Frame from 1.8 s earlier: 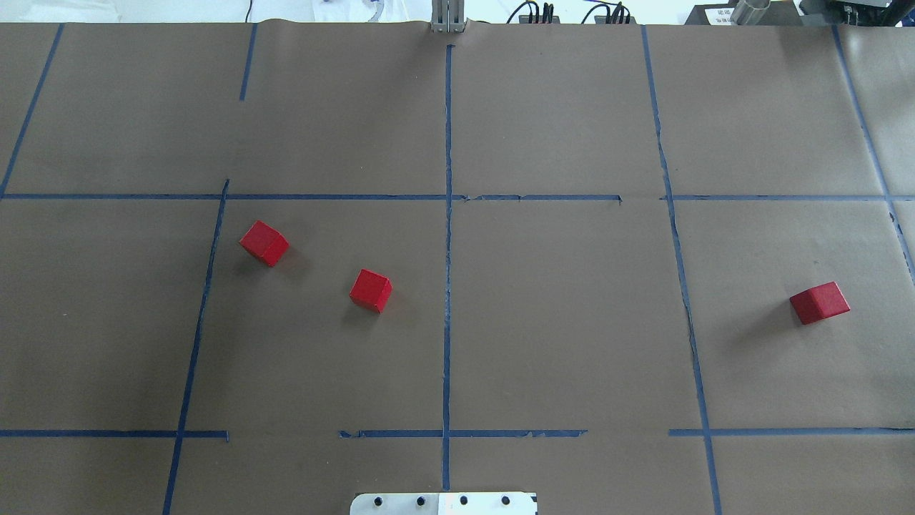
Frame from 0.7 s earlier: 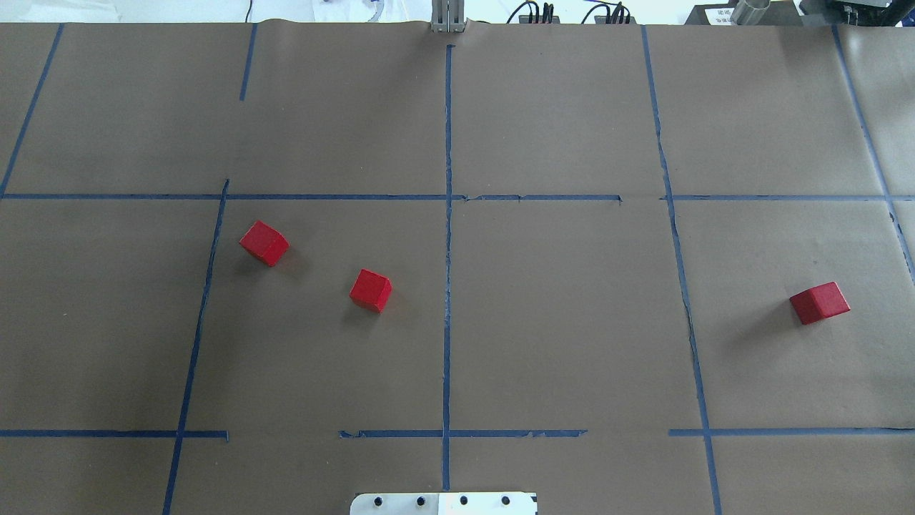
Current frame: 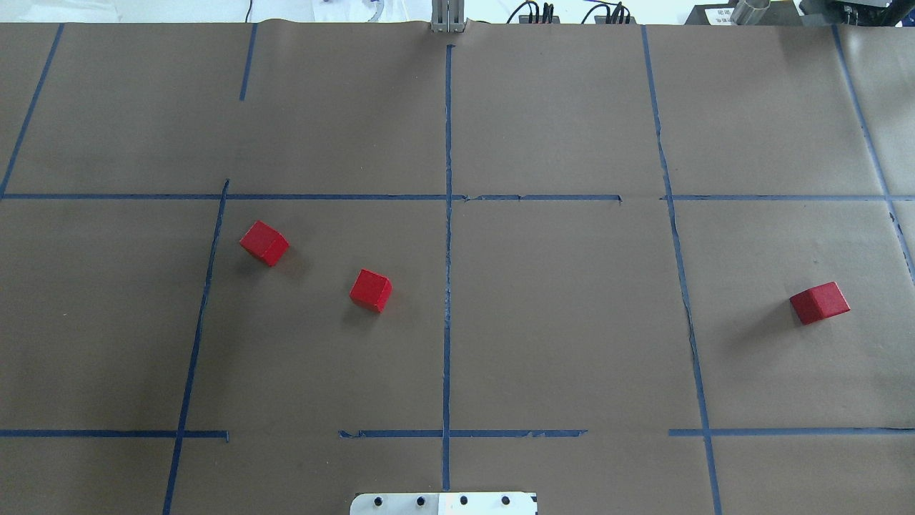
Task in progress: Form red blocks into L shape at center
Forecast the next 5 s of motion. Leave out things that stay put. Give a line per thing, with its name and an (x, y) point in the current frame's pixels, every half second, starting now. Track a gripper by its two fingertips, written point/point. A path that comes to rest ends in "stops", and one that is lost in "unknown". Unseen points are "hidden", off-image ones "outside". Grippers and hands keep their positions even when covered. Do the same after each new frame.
red cube: (819, 303) (819, 303) (819, 303) (819, 303) (819, 303) (819, 303) (819, 303) (820, 303) (819, 301) (785, 298) (685, 289)
robot's right gripper: outside outside outside (878, 287)/(911, 266) (817, 288)/(856, 271) (798, 290)/(840, 273) (799, 300)/(842, 282) (800, 308)/(838, 291) (802, 308)/(827, 297) (765, 298)/(790, 288) (640, 294)/(669, 287)

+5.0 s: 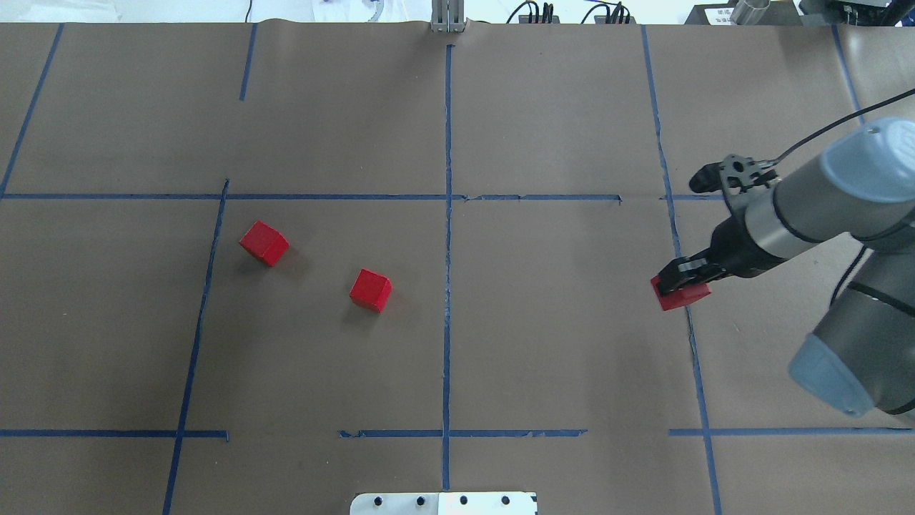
red cube: (681, 289) (565, 310) (481, 323) (449, 327) (446, 332) stops
robot's left gripper: outside outside outside (6, 204)/(53, 219) (15, 204)/(62, 218) (14, 205)/(61, 219) (13, 206)/(60, 220) (12, 206)/(59, 220) (33, 206)/(79, 219) (139, 223)/(182, 237) (236, 237)/(278, 259)
robot's right gripper: (634, 295)/(663, 288) (525, 315)/(557, 308) (451, 324)/(484, 321) (430, 321)/(462, 322) (430, 329)/(462, 330) (431, 334)/(463, 334) (431, 334)/(463, 335) (429, 337)/(465, 338) (420, 329)/(475, 331) (459, 305)/(517, 310) (503, 276)/(560, 282)

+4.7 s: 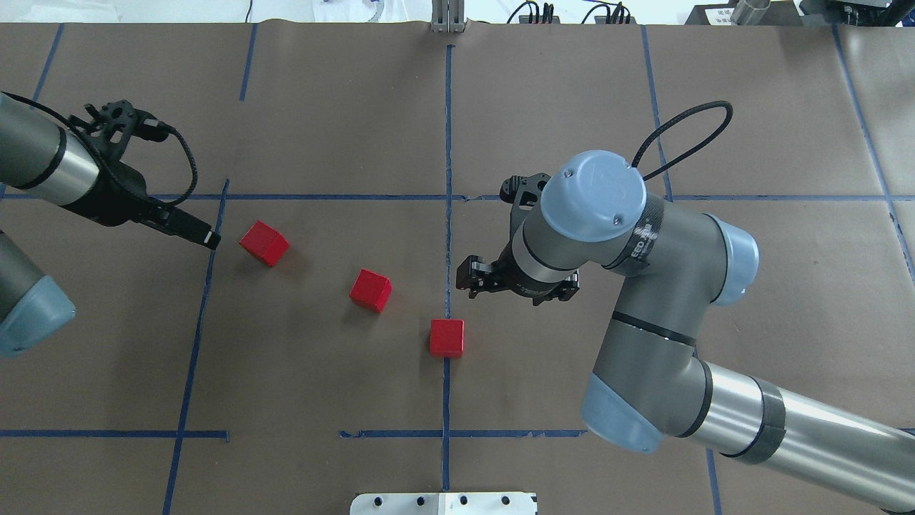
red cube: (370, 290) (370, 290) (370, 290) (370, 290) (370, 290) (370, 290) (378, 290) (404, 285) (435, 292) (447, 300) (447, 302)
robot's left gripper: (174, 227)/(216, 243) (269, 242)/(313, 266) (325, 264)/(372, 288) (343, 267)/(390, 289) (348, 271)/(394, 294) (355, 279)/(399, 299) (366, 276)/(398, 290) (401, 270)/(430, 276) (426, 281)/(457, 280) (435, 297)/(466, 294) (434, 299)/(465, 298)
robot's right gripper: (473, 294)/(531, 300) (517, 269)/(575, 275) (555, 271)/(612, 276) (575, 274)/(632, 278) (579, 276)/(636, 280) (579, 276)/(636, 280) (581, 276)/(638, 280) (596, 273)/(654, 278) (612, 268)/(670, 275) stops

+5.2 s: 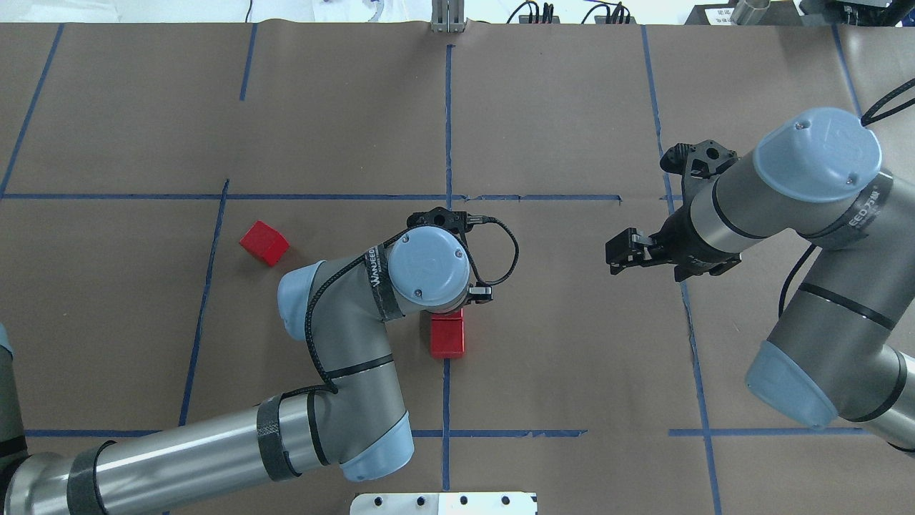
robot's left gripper: (434, 299)/(465, 298) (434, 300)/(465, 299) (431, 300)/(462, 300) (431, 301)/(462, 301) (426, 296)/(473, 296) (391, 265)/(441, 264) (301, 203)/(350, 212) (237, 176)/(282, 199) (232, 189)/(278, 213) (241, 207)/(286, 230) (243, 216)/(287, 239)

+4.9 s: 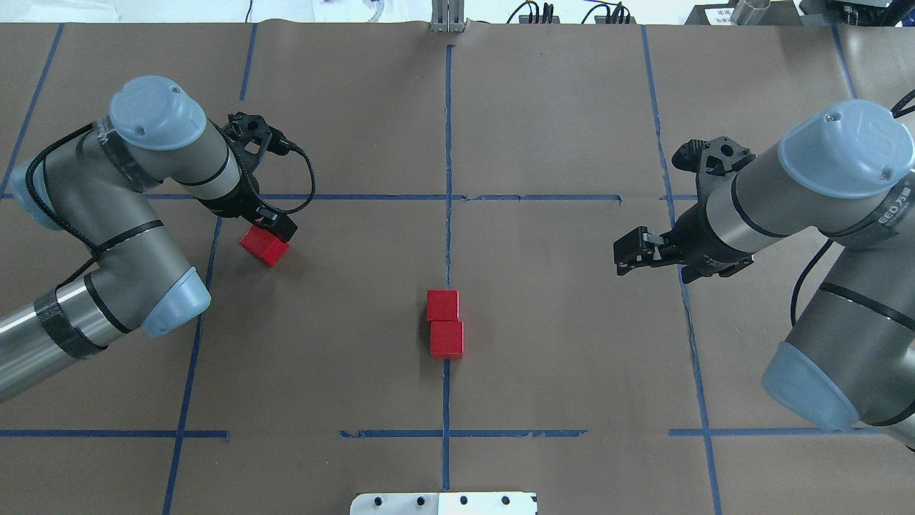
red cube: (265, 243) (265, 243) (265, 243) (263, 244) (272, 241) (305, 258) (346, 297) (378, 317) (390, 317) (395, 313) (400, 309)
robot's left gripper: (243, 214)/(287, 237) (247, 222)/(289, 245) (248, 228)/(290, 252) (250, 233)/(289, 255) (263, 236)/(289, 248) (292, 250)/(323, 249) (333, 301)/(359, 281) (372, 333)/(386, 303) (390, 331)/(397, 299) (388, 328)/(393, 296) (397, 326)/(400, 294)

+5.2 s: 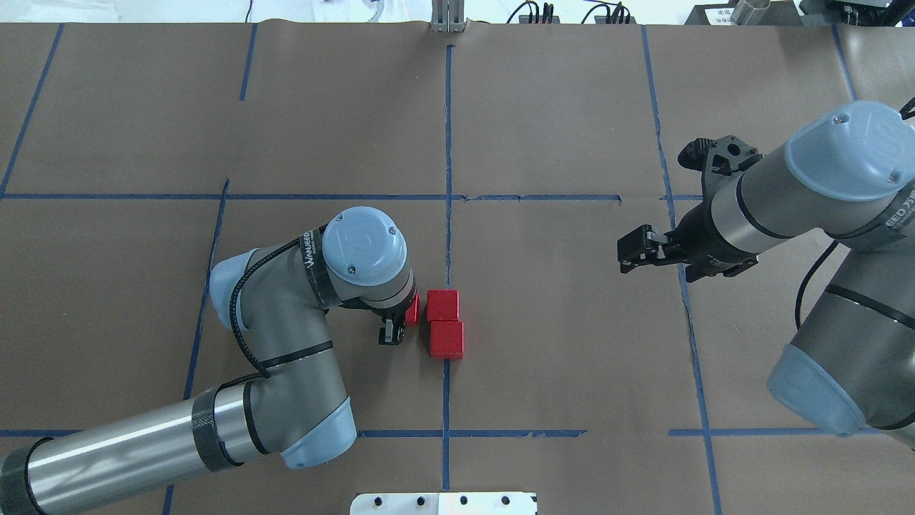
robot's left gripper: (401, 325)/(403, 293) (405, 323)/(407, 292) (409, 322)/(410, 291) (412, 321)/(413, 290) (413, 321)/(413, 290) (413, 322)/(414, 291) (414, 323)/(415, 292) (414, 324)/(415, 293) (413, 335)/(415, 283) (414, 335)/(420, 281) (394, 322)/(407, 265)
robot's right gripper: (624, 267)/(683, 275) (624, 268)/(684, 276) (625, 268)/(684, 276) (626, 268)/(685, 277) (627, 269)/(686, 277) (627, 269)/(686, 277) (627, 269)/(686, 277) (627, 269)/(686, 277) (627, 269)/(686, 277) (626, 269)/(685, 277) (642, 260)/(702, 270)

